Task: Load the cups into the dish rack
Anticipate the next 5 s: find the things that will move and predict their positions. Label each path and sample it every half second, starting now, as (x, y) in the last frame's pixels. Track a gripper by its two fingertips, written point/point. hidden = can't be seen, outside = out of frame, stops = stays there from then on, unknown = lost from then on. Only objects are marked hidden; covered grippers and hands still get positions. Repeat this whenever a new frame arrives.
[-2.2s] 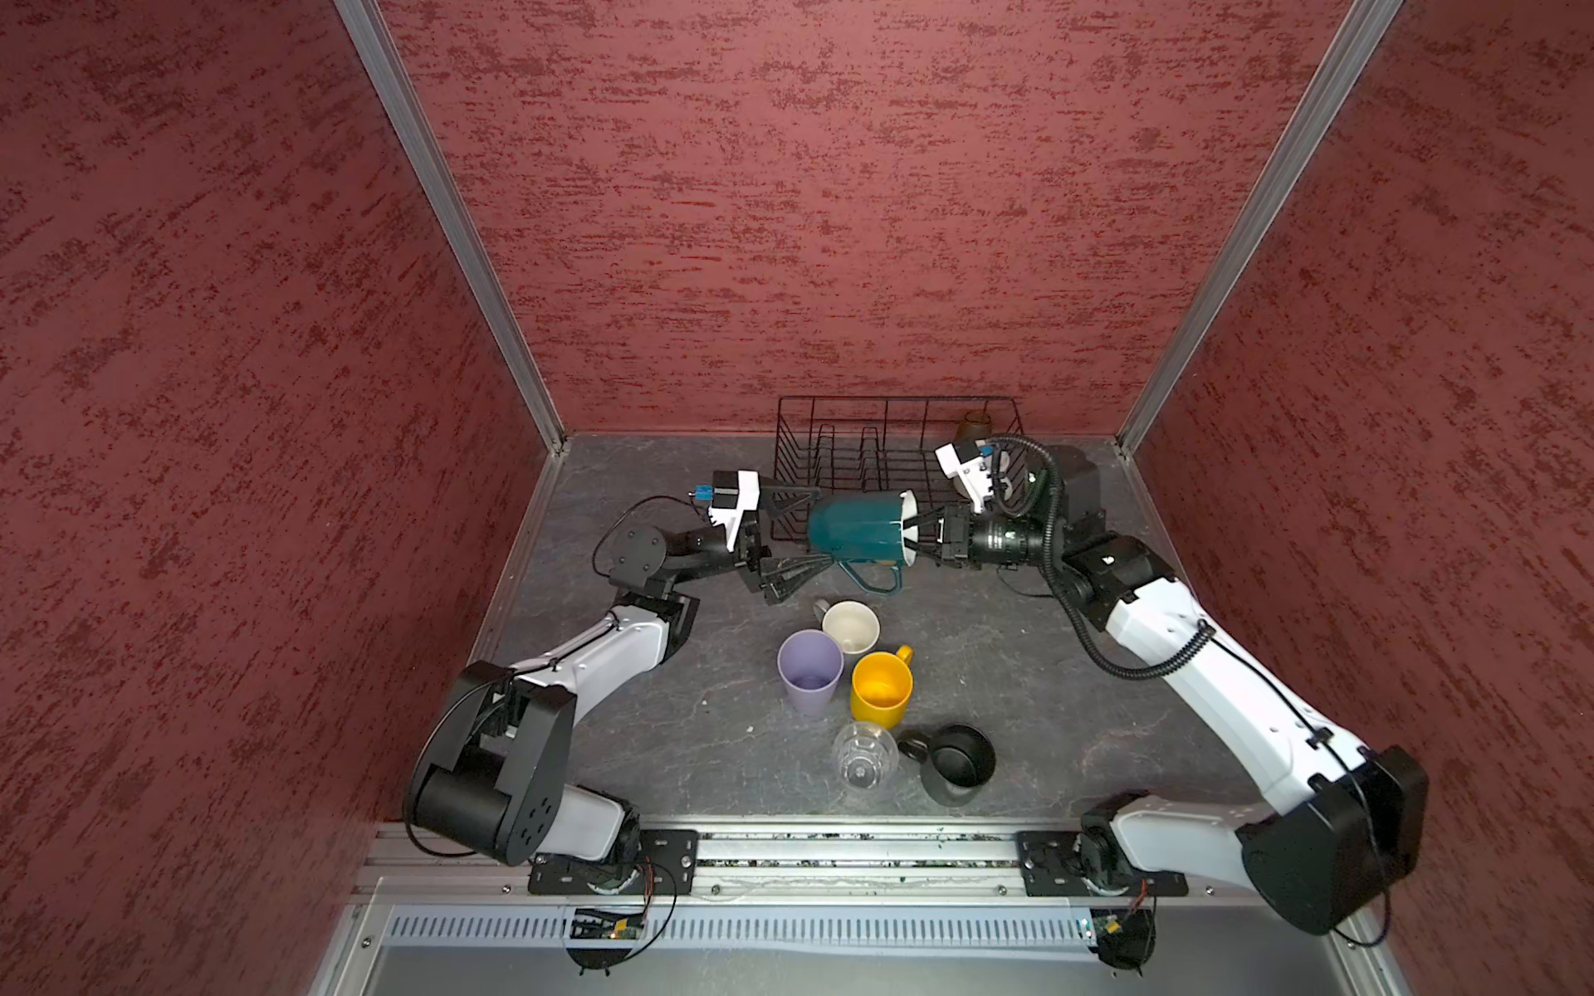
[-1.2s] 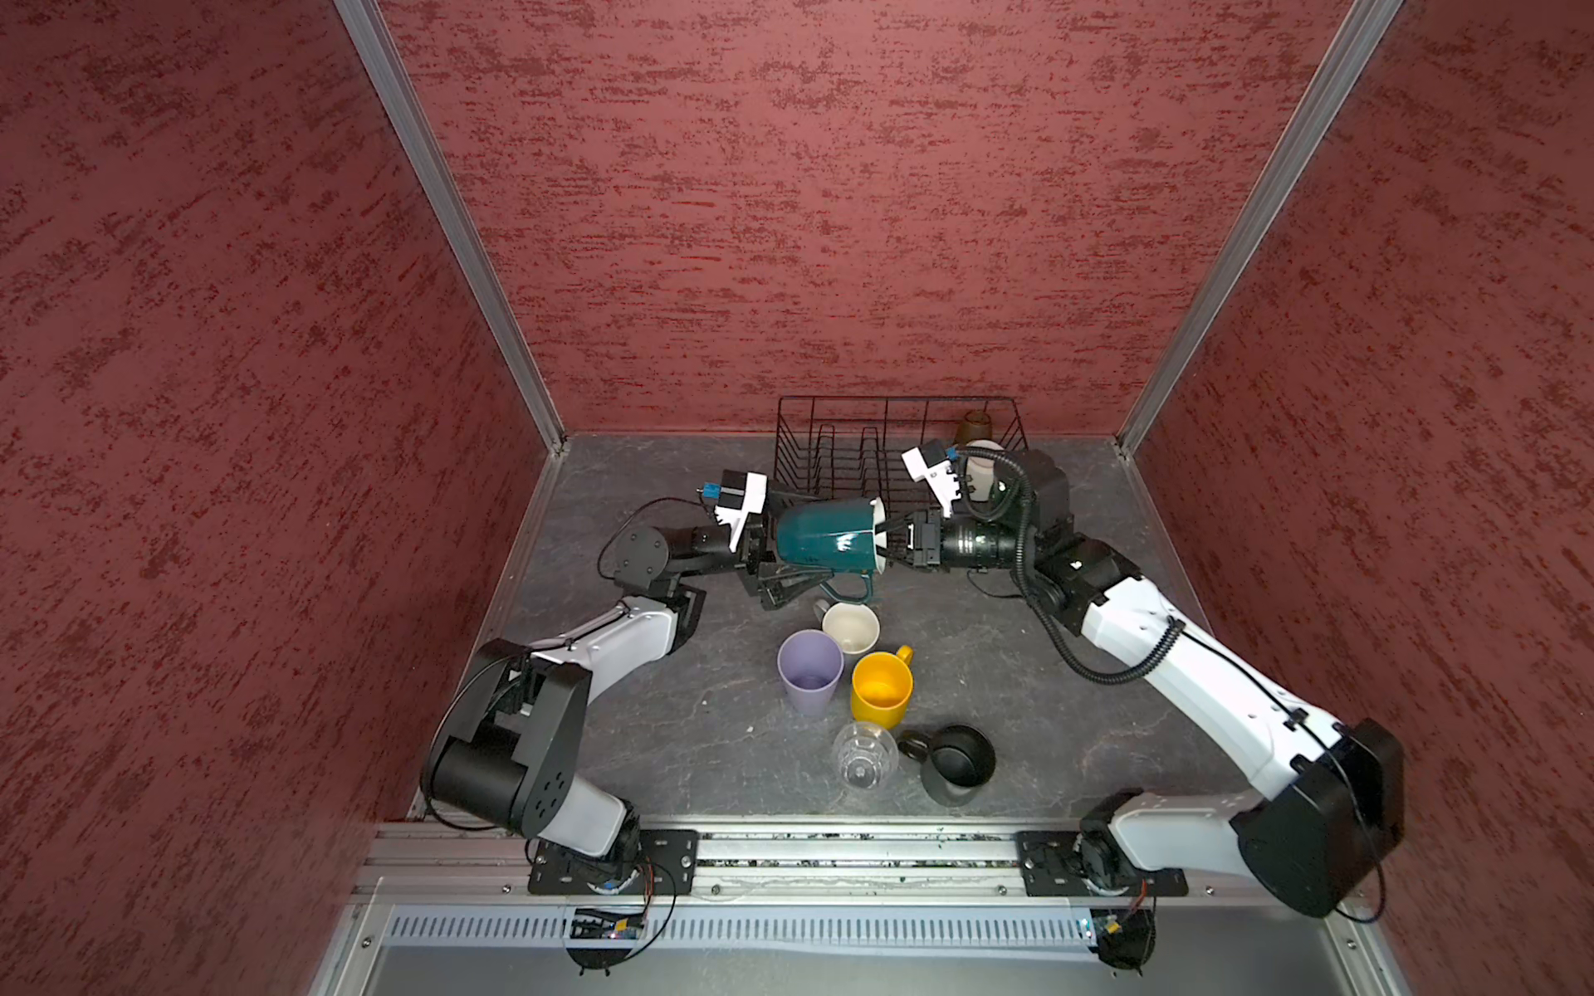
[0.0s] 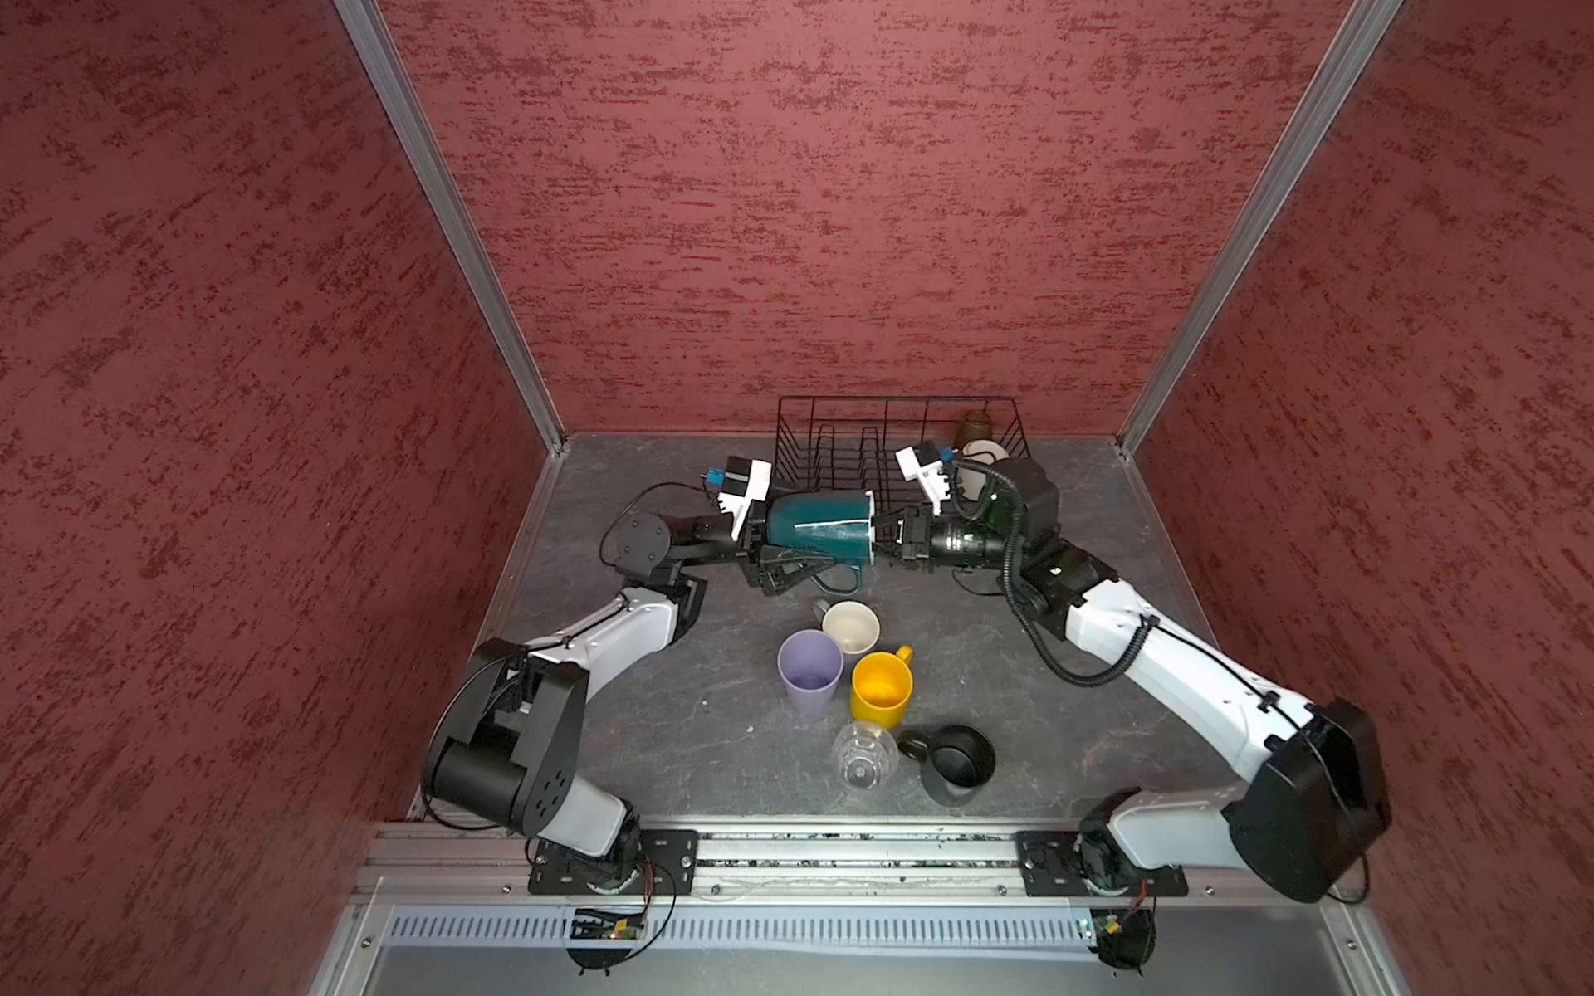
teal mug: (822, 528) (824, 515) (827, 454) (836, 436) (832, 442) (819, 477) (818, 495) (831, 488) (849, 479) (857, 481) (867, 483)
robot's left gripper: (835, 503)/(833, 558) (828, 491)/(836, 538) (810, 433)/(839, 457) (801, 436)/(842, 434) (797, 447)/(840, 440) (795, 492)/(838, 485) (799, 491)/(843, 487) (809, 498)/(851, 493) (831, 489)/(865, 485) (842, 490)/(873, 482) (854, 495)/(883, 484)
robot's right gripper: (843, 535)/(844, 537) (846, 519)/(855, 527) (917, 499)/(947, 517) (961, 510)/(1006, 530) (964, 533)/(1010, 553) (955, 540)/(1000, 560) (946, 539)/(990, 559) (924, 533)/(958, 550) (905, 503)/(923, 517) (911, 497)/(919, 511) (908, 484)/(913, 496)

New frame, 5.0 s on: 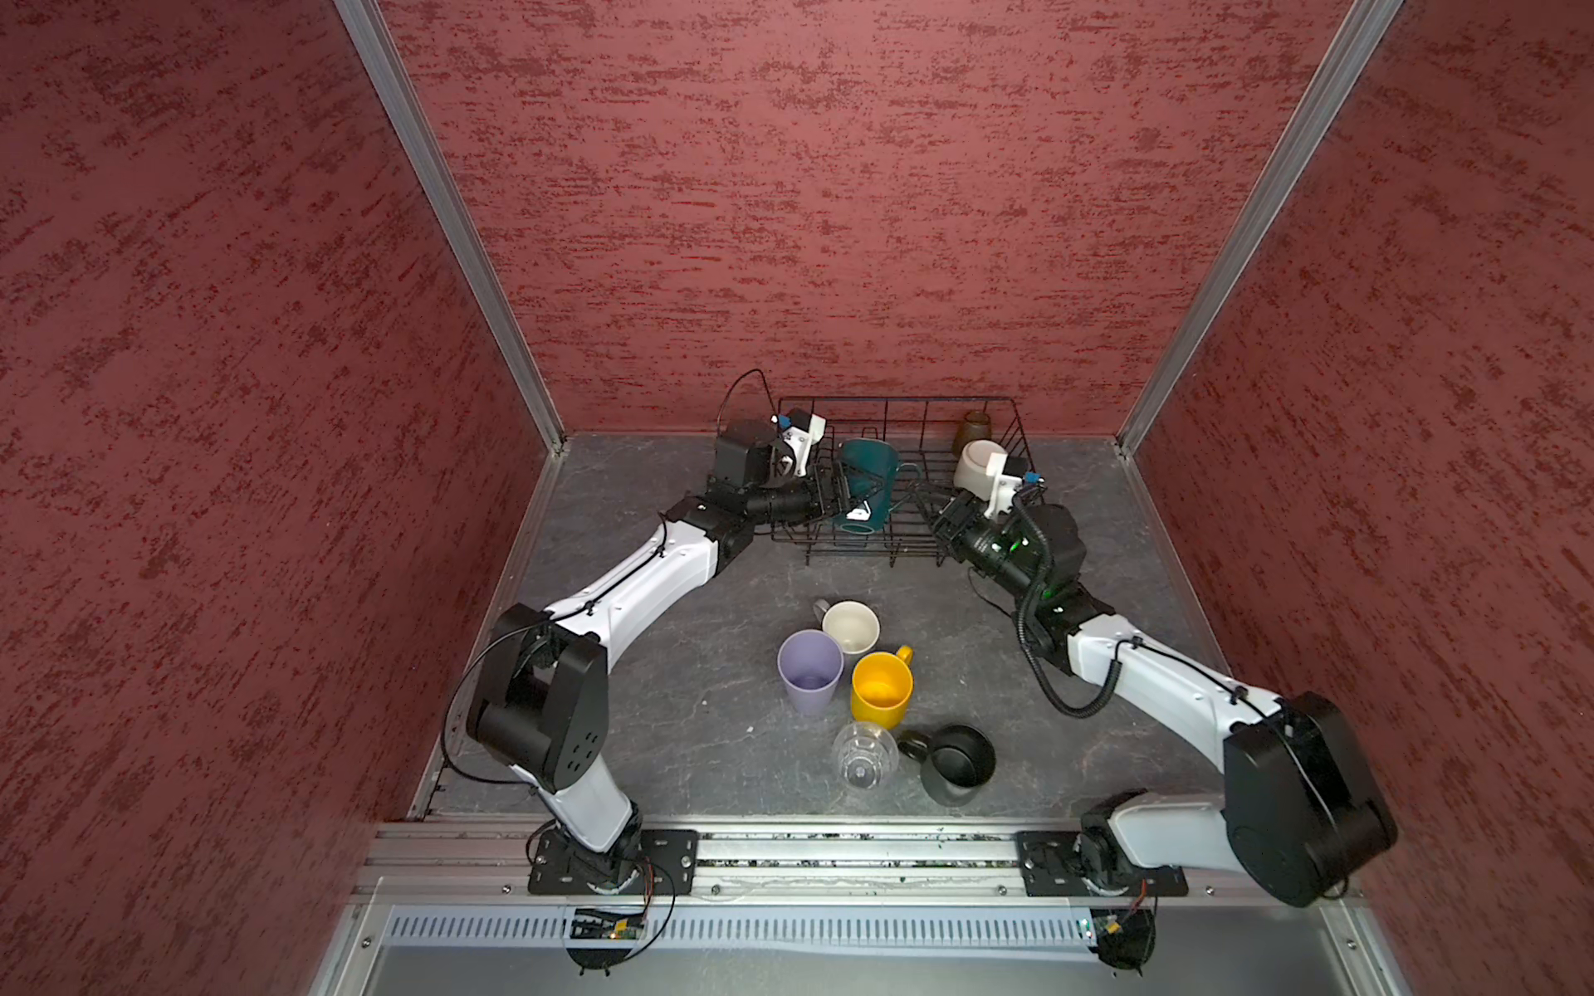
teal mug: (867, 483) (872, 483) (869, 479) (873, 477) (877, 476) (877, 476) (890, 453) (909, 418) (932, 483) (964, 483) (976, 493)
robot's left gripper: (853, 495)/(882, 484) (860, 493)/(888, 483) (860, 493)/(887, 482) (865, 487)/(891, 478) (868, 483)/(893, 476) (866, 479)/(897, 473) (825, 466)/(857, 461) (747, 451)/(785, 447) (713, 454)/(755, 453) (704, 466)/(748, 464) (700, 476)/(744, 474)
robot's right gripper: (908, 484)/(914, 496) (902, 482)/(905, 490) (899, 474)/(900, 478) (904, 469)/(906, 472) (909, 466)/(911, 469) (907, 466)/(909, 469) (918, 468)/(921, 471) (937, 394)/(944, 396) (941, 451)/(949, 450) (961, 454)/(969, 450) (970, 467)/(976, 461)

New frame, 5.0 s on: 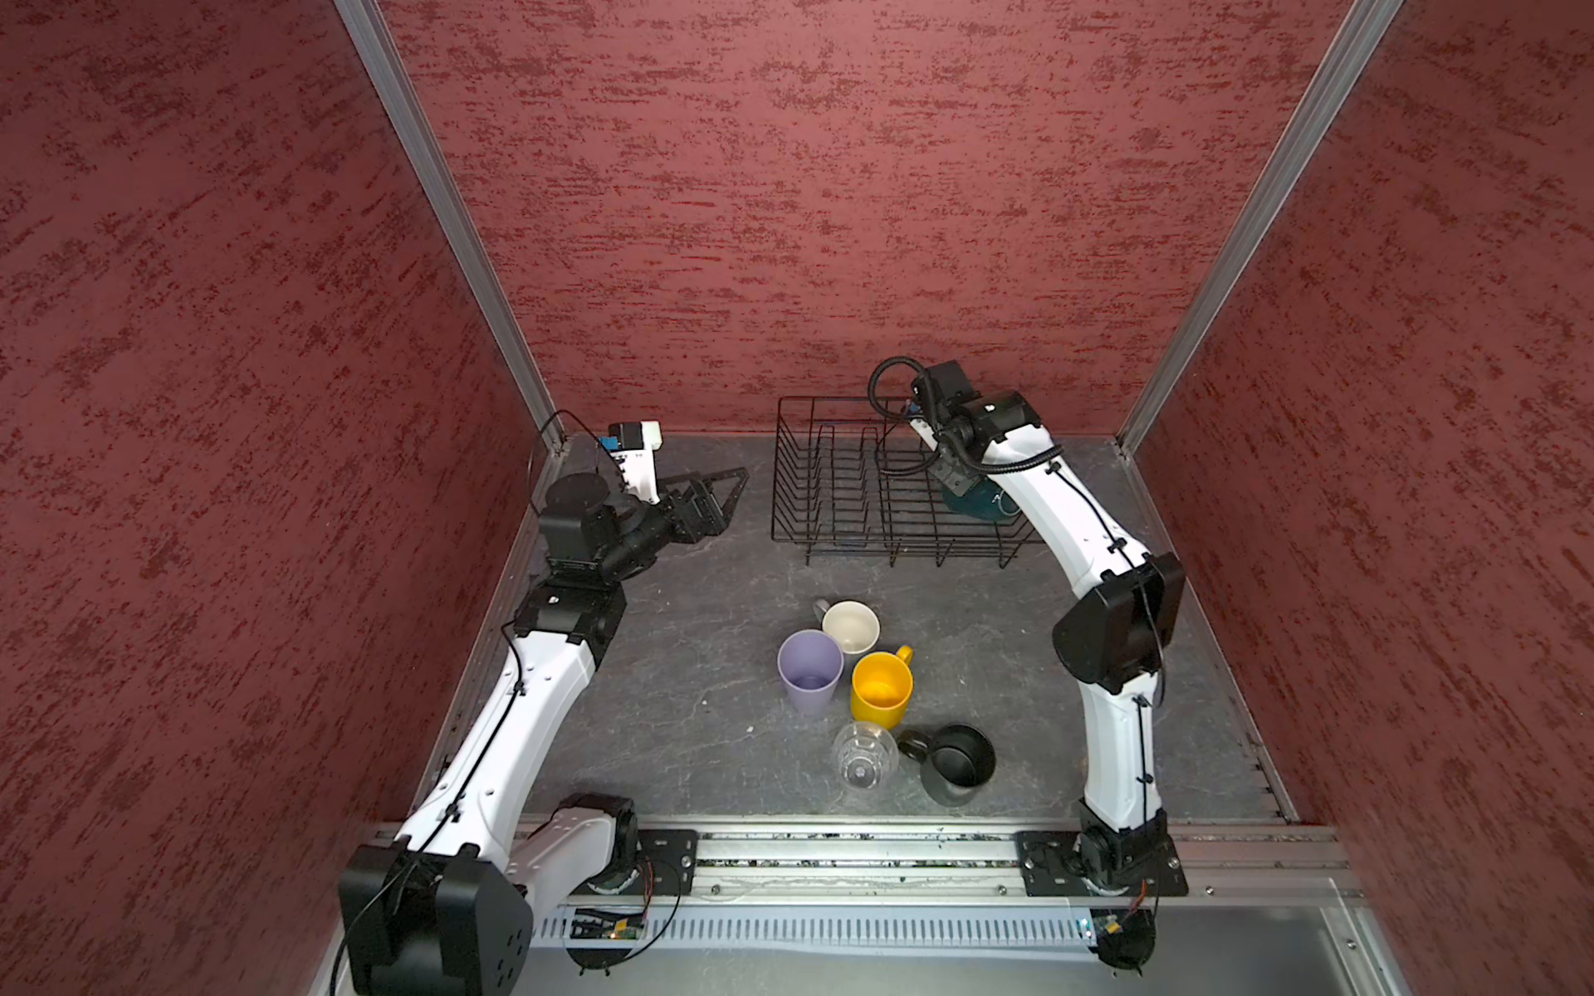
teal mug: (976, 493) (976, 500) (981, 513) (978, 512) (971, 503) (964, 481) (947, 500) (940, 524) (935, 528) (928, 528) (922, 529)
robot's left gripper: (700, 476)/(744, 474) (696, 494)/(738, 488) (698, 504)/(737, 495) (700, 507)/(736, 497) (700, 503)/(736, 494) (763, 513)/(805, 521) (834, 510)/(870, 523) (881, 518)/(908, 531) (891, 539)/(916, 546) (902, 537)/(921, 540) (915, 535)/(917, 536)
robot's right gripper: (970, 467)/(976, 461) (969, 477)/(972, 470) (983, 488)/(985, 482) (981, 487)/(982, 482) (976, 466)/(977, 462) (977, 434)/(979, 431) (952, 452)/(954, 448) (940, 479)/(942, 475) (933, 481)/(935, 478) (922, 481)/(925, 478) (913, 489)/(915, 486)

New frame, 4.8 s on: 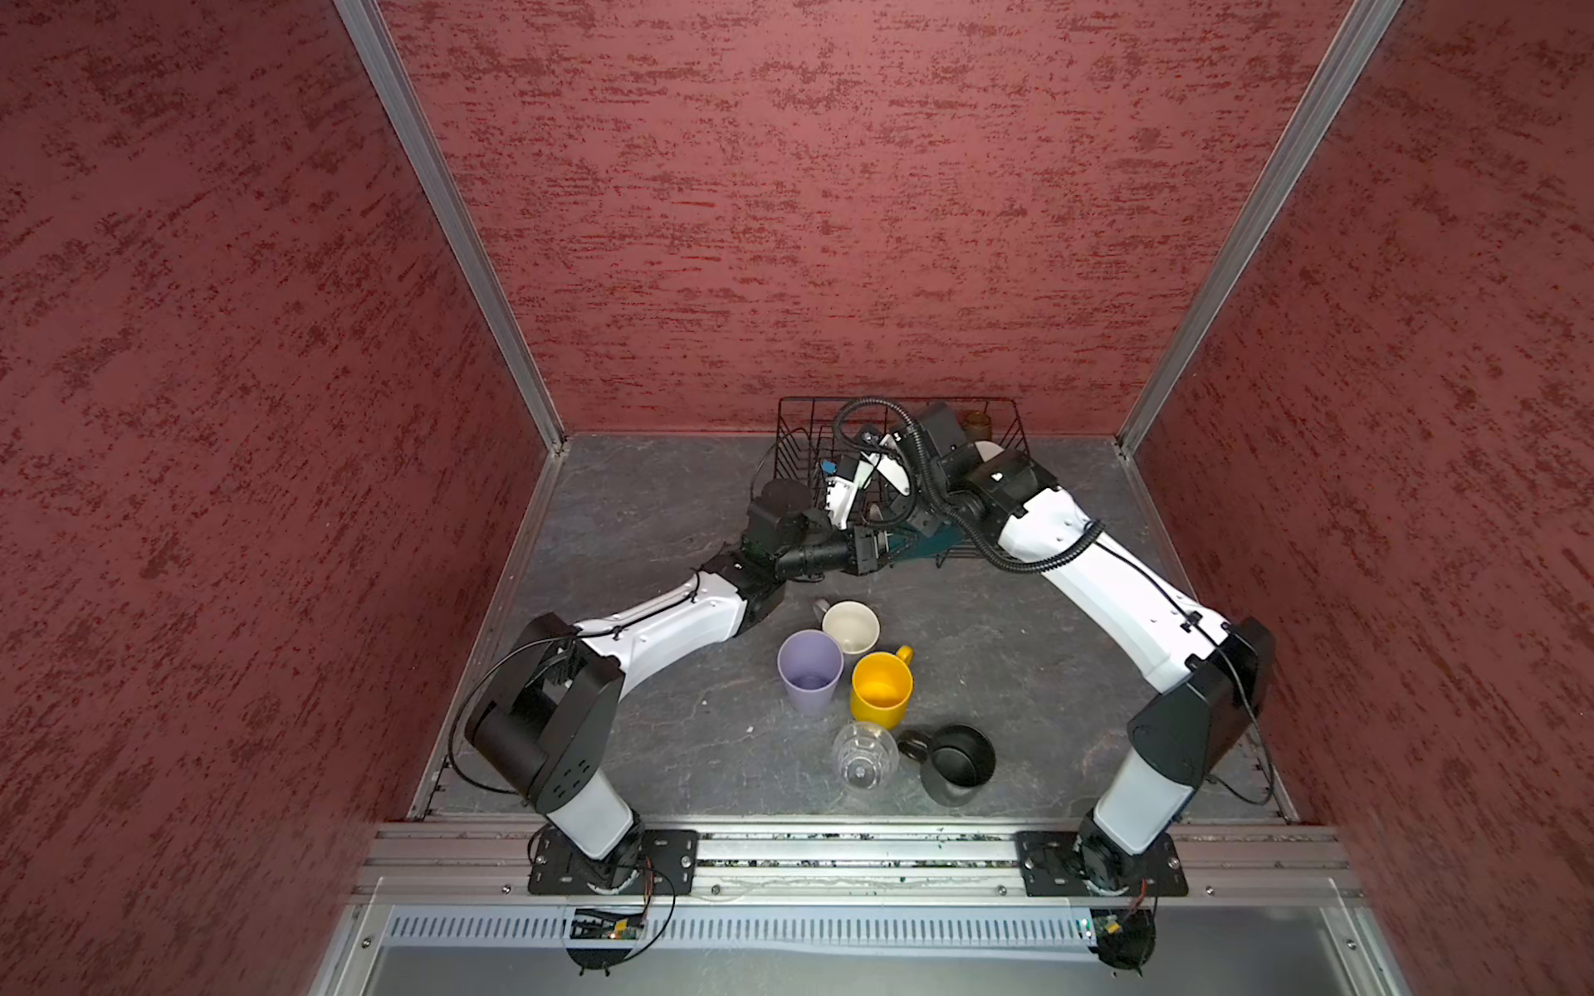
teal mug: (924, 528) (912, 530) (886, 523) (860, 496) (869, 496) (870, 503) (876, 501) stops
robot's left gripper: (909, 537)/(916, 538) (913, 534)/(915, 534) (881, 534)/(883, 534) (850, 489)/(850, 489) (853, 489)/(852, 487) (857, 494)/(855, 492) (864, 495)/(863, 493) (864, 493)/(862, 491) (871, 492)/(870, 491) stops
robot's right gripper: (916, 487)/(919, 483) (912, 489)/(914, 485) (899, 477)/(927, 450) (911, 464)/(967, 431) (924, 476)/(948, 462) (907, 492)/(924, 480) (889, 503)/(903, 489) (878, 505)/(892, 491) stops

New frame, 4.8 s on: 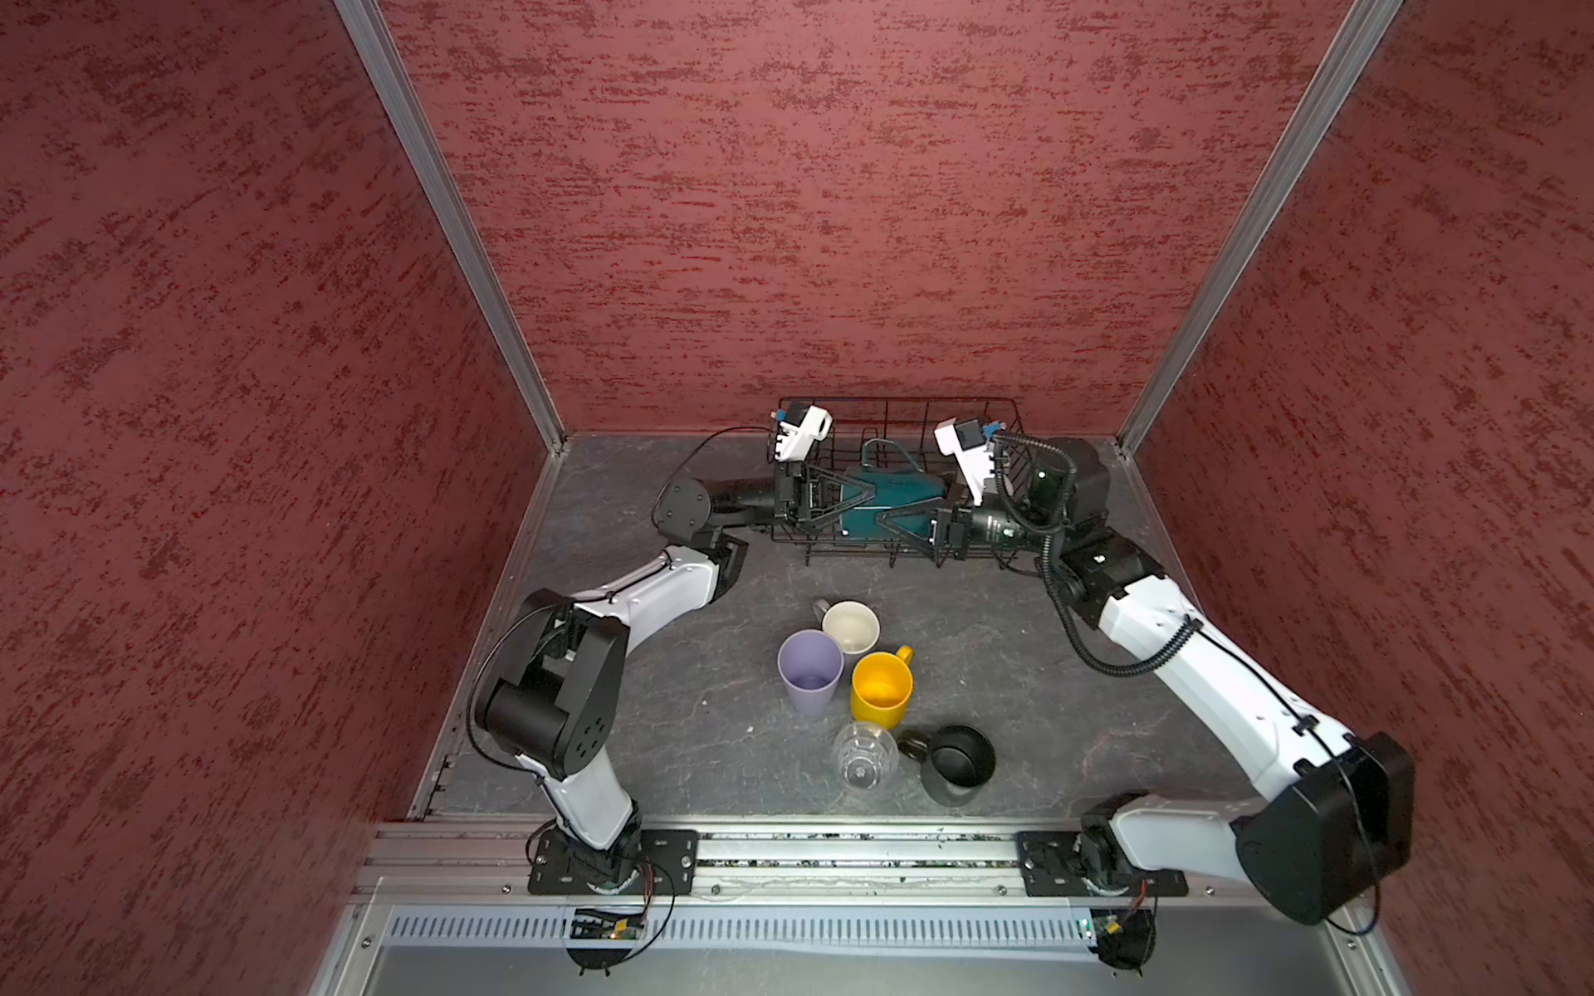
teal mug: (887, 503) (889, 503) (898, 497) (932, 468) (975, 463) (990, 480) (994, 496) (992, 506) (989, 514) stops
robot's left gripper: (877, 495)/(876, 494) (878, 494)/(876, 492) (881, 494)/(868, 481) (821, 475)/(827, 468) (715, 457)/(757, 469) (646, 473)/(706, 486) (619, 485)/(688, 491) (621, 490)/(691, 496) stops
robot's right gripper: (874, 517)/(889, 492) (875, 517)/(890, 490) (877, 515)/(896, 490) (916, 482)/(949, 466) (961, 467)/(1015, 460) (973, 481)/(1025, 475) (976, 500)/(1025, 494) (975, 499)/(1022, 494) (975, 514)/(1020, 509) stops

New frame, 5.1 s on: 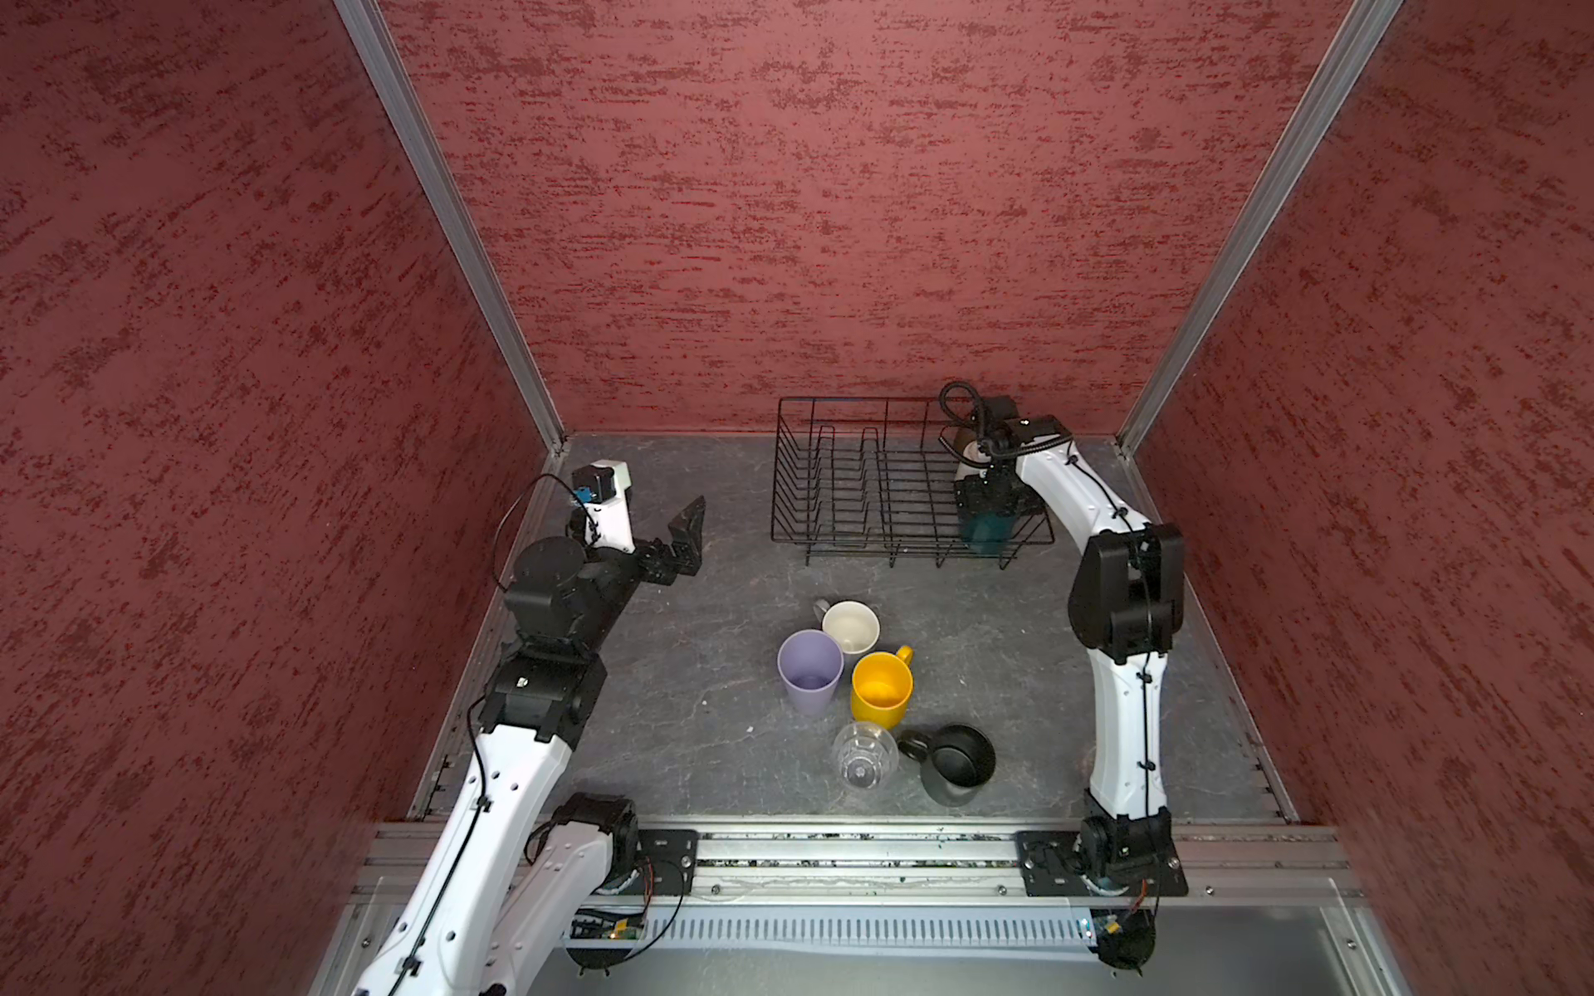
lavender plastic cup: (809, 667) (809, 667) (809, 667) (809, 667) (809, 667) (809, 673) (796, 675) (779, 638) (785, 571) (790, 518) (790, 518)
robot's left gripper: (634, 491)/(702, 501) (641, 498)/(708, 505) (694, 563)/(743, 566) (750, 654)/(798, 659) (760, 671)/(807, 677) (773, 672)/(803, 675) (775, 684)/(778, 684) (737, 614)/(741, 614) (762, 536)/(762, 534) stops
robot's right gripper: (969, 516)/(1019, 513) (972, 473)/(1030, 474) (990, 437)/(1048, 450) (980, 462)/(1035, 476) (978, 469)/(1033, 482) (978, 477)/(1033, 490) (978, 478)/(1033, 491) (963, 485)/(1012, 493) (912, 497)/(929, 483) (854, 510)/(853, 489) (855, 507)/(851, 483)

